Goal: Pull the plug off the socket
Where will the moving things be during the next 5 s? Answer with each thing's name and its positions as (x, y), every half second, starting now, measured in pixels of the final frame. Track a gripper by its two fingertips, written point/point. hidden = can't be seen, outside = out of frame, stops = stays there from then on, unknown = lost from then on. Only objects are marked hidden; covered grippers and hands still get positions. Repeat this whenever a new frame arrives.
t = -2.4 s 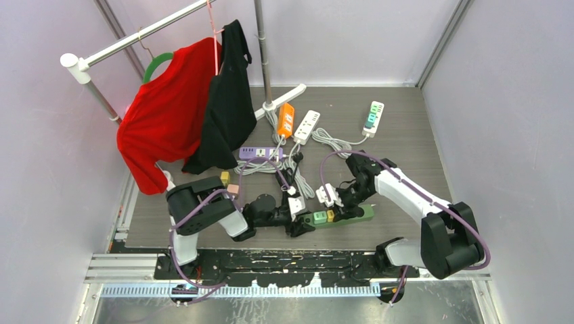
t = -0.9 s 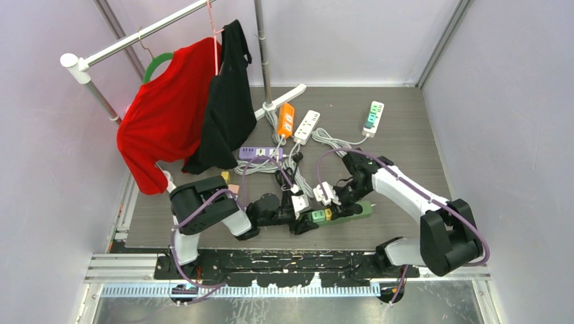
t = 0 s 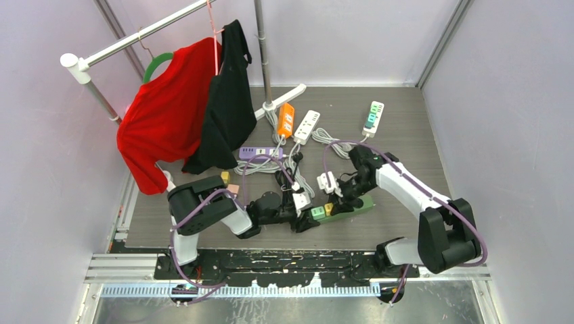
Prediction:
yellow plug: (330, 209) (330, 210) (333, 206) (334, 197) (327, 177) (300, 171) (268, 180) (259, 184) (251, 188) stops
robot's left gripper: (316, 211)/(319, 222) (316, 213)/(319, 224) (315, 211)/(319, 223) (313, 209)/(319, 230) (298, 206)/(307, 227) (268, 200)/(282, 218) (250, 208)/(265, 221) (249, 209)/(264, 222) (258, 211)/(272, 226) (274, 205)/(288, 226) (300, 208)/(307, 232)
robot's right gripper: (330, 213)/(328, 205) (329, 218)/(326, 210) (336, 217)/(332, 209) (333, 201)/(332, 193) (330, 177)/(333, 171) (293, 167)/(297, 162) (249, 186)/(253, 182) (239, 192)/(252, 185) (280, 171)/(288, 157) (326, 192)/(328, 167) (327, 223)/(319, 197)

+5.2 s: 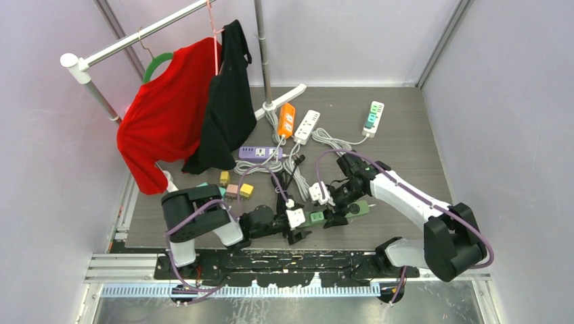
robot's left gripper: (304, 207)/(312, 230) (308, 210)/(312, 222) (309, 210)/(313, 222) (313, 209)/(317, 221) stops
robot's right gripper: (324, 227)/(315, 206) (318, 219)/(315, 212) (320, 217)/(317, 210) (324, 216)/(321, 208) stops

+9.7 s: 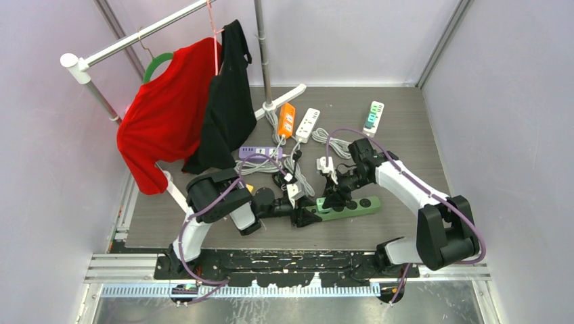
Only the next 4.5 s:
light green plug: (323, 204) (326, 199) (324, 199) (328, 199) (327, 192) (324, 182) (322, 174) (319, 174) (318, 173) hidden
robot's left gripper: (318, 208)/(321, 217) (320, 205)/(323, 214) (319, 206)/(322, 216) (321, 205)/(324, 215) (321, 207)/(325, 217) (315, 205)/(322, 220) (301, 199)/(313, 213) (285, 185)/(305, 195) (292, 178)/(312, 186) (304, 176)/(321, 182)
robot's right gripper: (322, 206)/(321, 199) (326, 200)/(326, 194) (323, 199)/(324, 193) (327, 199)/(328, 192) (327, 192)/(328, 184) (324, 181)/(326, 175) (322, 173)/(325, 169) (319, 170)/(323, 169) stops

